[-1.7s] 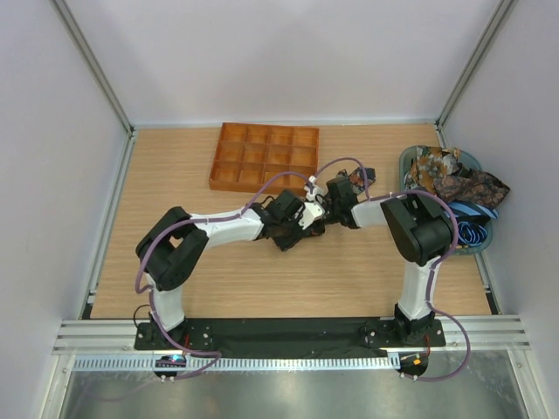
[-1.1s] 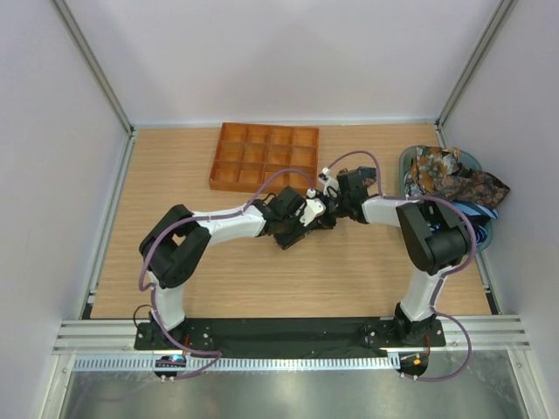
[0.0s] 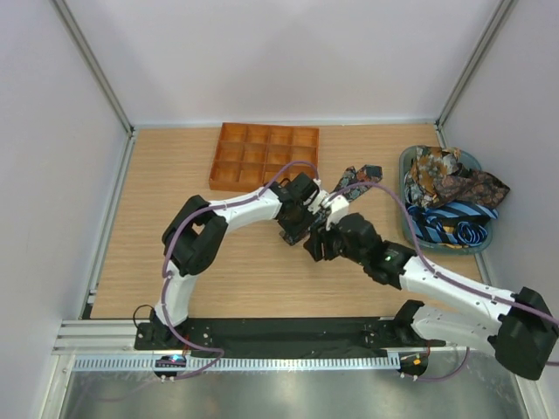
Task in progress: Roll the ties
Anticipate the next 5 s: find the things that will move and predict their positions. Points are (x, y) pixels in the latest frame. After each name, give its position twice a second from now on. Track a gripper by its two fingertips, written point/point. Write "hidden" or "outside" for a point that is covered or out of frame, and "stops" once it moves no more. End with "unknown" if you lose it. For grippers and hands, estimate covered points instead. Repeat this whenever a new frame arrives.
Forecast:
dark floral tie: (333, 203) (331, 204) (329, 205) (327, 205) (325, 205) (325, 205) (324, 206) (322, 211) (319, 217) stops
robot's left gripper: (292, 233)/(298, 239) (289, 236)/(295, 242) (286, 238)/(292, 244) (284, 241)/(290, 246) (281, 243)/(288, 249) (277, 243)/(288, 252) (277, 234)/(295, 249) (278, 198)/(300, 213) (230, 188)/(262, 192) (214, 201)/(245, 198) (252, 220)/(276, 233)
robot's right gripper: (304, 245)/(317, 238) (266, 266)/(277, 250) (268, 259)/(275, 242) (277, 250)/(282, 233) (281, 248)/(284, 237) (283, 248)/(285, 240) (283, 250)/(285, 242) (279, 256)/(283, 248) (275, 258)/(281, 251) (274, 255)/(280, 251) (281, 249)/(286, 248)

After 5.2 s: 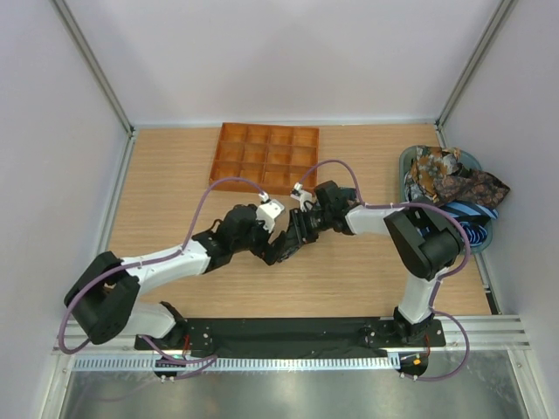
robot's left gripper: (263, 230)/(284, 250) (272, 232)/(290, 254) (277, 236)/(293, 258) (286, 243)/(293, 253) (286, 244)/(292, 253) (284, 239)/(296, 254) (287, 242)/(293, 251) (291, 240)/(298, 248) (295, 238)/(301, 245) stops
robot's right gripper: (281, 248)/(285, 247) (282, 247)/(286, 247) (282, 247)/(287, 246) (286, 244)/(292, 245) (287, 242)/(294, 243) (288, 243)/(292, 244) (288, 240)/(293, 241) (298, 232)/(306, 234) (324, 215)/(336, 217) (319, 226)/(332, 222) (279, 275)/(290, 260)

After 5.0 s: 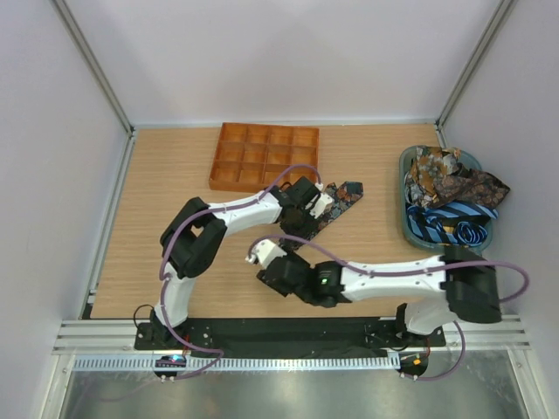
dark floral tie: (322, 214) (322, 214) (320, 214) (319, 215) (318, 216) (318, 217) (316, 221) (312, 227) (309, 229) stops
robot's left gripper: (295, 238)/(301, 244) (294, 238)/(301, 244) (290, 242)/(297, 248) (286, 246)/(292, 252) (282, 244)/(293, 254) (281, 229)/(298, 244) (260, 193)/(283, 204) (226, 190)/(258, 192) (239, 209)/(267, 217) (266, 227)/(286, 246) (277, 228)/(294, 252)
robot's right gripper: (277, 275)/(287, 260) (269, 264)/(277, 247) (281, 254)/(286, 238) (283, 252)/(287, 239) (284, 251)/(287, 242) (283, 254)/(286, 245) (284, 256)/(289, 247) (280, 258)/(287, 250) (281, 248)/(288, 244) (286, 244)/(291, 243) (286, 243)/(291, 243)

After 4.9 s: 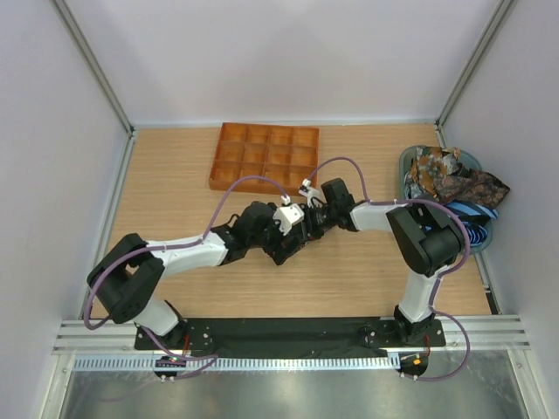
robot's left gripper: (277, 228)/(294, 252) (281, 231)/(296, 254) (286, 239)/(294, 252) (290, 242)/(295, 252) (293, 242)/(299, 250) (290, 240)/(299, 254) (290, 237)/(302, 256) (293, 241)/(299, 252) stops
robot's right gripper: (286, 243)/(292, 243) (286, 243)/(292, 243) (286, 243)/(292, 243) (289, 241)/(298, 242) (296, 239)/(303, 239) (294, 242)/(300, 242) (293, 242)/(298, 243) (293, 241)/(299, 242) (298, 233)/(306, 235) (322, 213)/(329, 216) (328, 212)/(337, 215)

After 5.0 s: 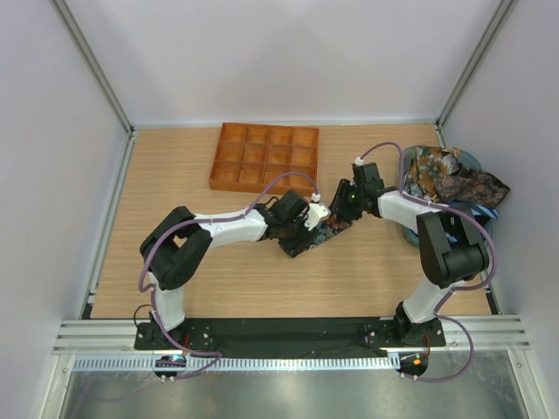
dark floral tie: (315, 235) (315, 235) (315, 235) (315, 234) (314, 230) (313, 226) (313, 225) (310, 224) stops
robot's right gripper: (328, 211)/(337, 215) (323, 208)/(332, 210) (331, 212)/(331, 212) (341, 220)/(341, 220) (337, 213)/(337, 213) (332, 201)/(347, 204) (332, 226)/(346, 226) (293, 264)/(307, 252) (272, 259)/(284, 240) (274, 254)/(281, 233) (280, 251)/(285, 233)

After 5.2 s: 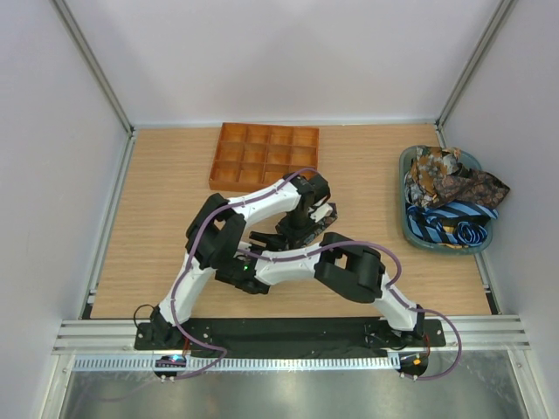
dark floral tie: (307, 227) (307, 227) (309, 227) (310, 228) (309, 231) (304, 237) (300, 240) stops
robot's left gripper: (284, 245)/(292, 252) (284, 245)/(291, 252) (276, 241)/(294, 258) (288, 218)/(307, 237) (258, 182)/(288, 194) (224, 183)/(255, 181) (228, 201)/(257, 206) (265, 221)/(285, 242) (281, 233)/(294, 258) (283, 234)/(295, 259) (287, 237)/(299, 263)
robot's right gripper: (281, 251)/(286, 234) (285, 248)/(288, 239) (287, 248)/(291, 239) (287, 249)/(292, 240) (285, 253)/(292, 244) (277, 251)/(286, 243) (279, 245)/(287, 241) (285, 245)/(291, 245) stops

